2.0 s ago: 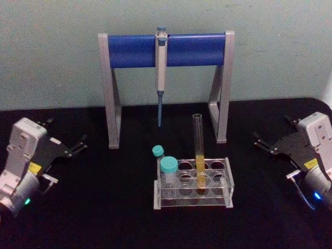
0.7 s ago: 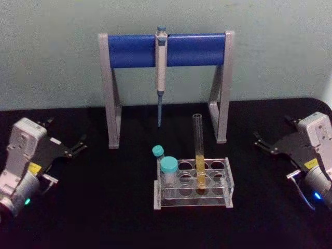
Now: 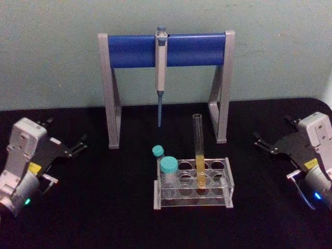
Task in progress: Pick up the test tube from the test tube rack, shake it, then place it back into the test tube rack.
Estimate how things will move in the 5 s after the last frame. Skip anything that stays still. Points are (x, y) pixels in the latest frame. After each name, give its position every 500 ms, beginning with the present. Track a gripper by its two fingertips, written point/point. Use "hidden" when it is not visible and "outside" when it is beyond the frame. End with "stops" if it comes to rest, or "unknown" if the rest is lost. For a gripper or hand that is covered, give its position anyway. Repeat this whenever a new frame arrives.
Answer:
glass test tube with yellow liquid: (199, 154) (199, 154) (199, 154) (199, 154) (199, 154) (199, 154) (199, 154) (199, 154) (199, 154) (199, 154) (202, 147)
robot's right gripper: (257, 133)/(287, 117) (257, 133)/(287, 117) (248, 137)/(277, 120) (225, 147)/(252, 130) (201, 155)/(226, 136) (185, 150)/(209, 131) (181, 146)/(205, 128) (183, 144)/(203, 129) (189, 140)/(198, 133) (191, 139)/(197, 135) (194, 134)/(200, 129)

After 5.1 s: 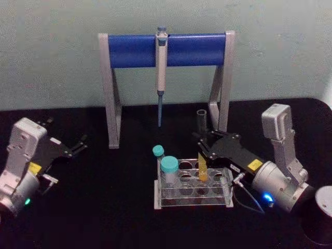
glass test tube with yellow liquid: (202, 145) (208, 137) (210, 119) (211, 111) (228, 119) (208, 135) (203, 118) (214, 113) (225, 119) (209, 135) (200, 119)
robot's right gripper: (196, 133)/(202, 129) (204, 124)/(210, 120) (205, 107)/(212, 102) (206, 99)/(212, 95) (222, 107)/(229, 102) (204, 120)/(210, 115) (198, 104)/(204, 100) (209, 99)/(216, 95) (222, 108)/(229, 103) (205, 122)/(211, 117) (195, 107)/(202, 102)

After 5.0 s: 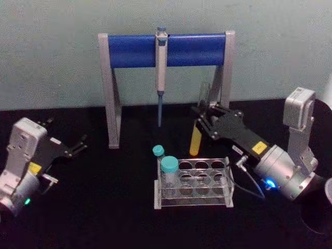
glass test tube with yellow liquid: (200, 119) (210, 112) (220, 115) (220, 131) (203, 131) (202, 119) (208, 118) (208, 118) (208, 118) (208, 121) (207, 130)
robot's right gripper: (195, 107)/(202, 102) (205, 99)/(211, 95) (218, 100)/(225, 96) (216, 118)/(222, 113) (195, 121)/(200, 116) (199, 104)/(205, 99) (203, 105)/(210, 101) (204, 105)/(210, 101) (203, 105)/(210, 101) (203, 106)/(209, 101) (203, 120)/(210, 115)

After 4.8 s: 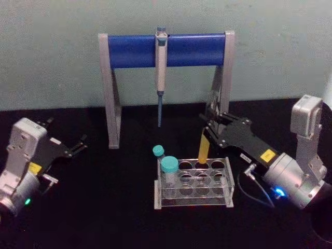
glass test tube with yellow liquid: (208, 128) (206, 132) (205, 135) (205, 138) (205, 144) (205, 150) (204, 154) (202, 154) stops
robot's right gripper: (203, 115)/(209, 110) (202, 122)/(208, 118) (200, 121)/(206, 116) (201, 125)/(207, 120) (201, 131)/(207, 126) (200, 137)/(206, 133) (199, 142)/(205, 138) (199, 142)/(204, 138) (193, 145)/(208, 134) (189, 148)/(213, 132) (202, 148)/(227, 131)

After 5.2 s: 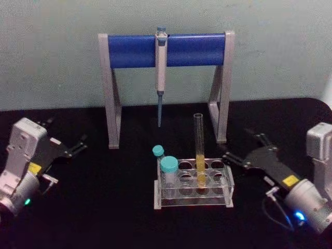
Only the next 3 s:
robot's right gripper: (220, 145)/(247, 130) (244, 150)/(274, 141) (241, 158)/(270, 148) stops

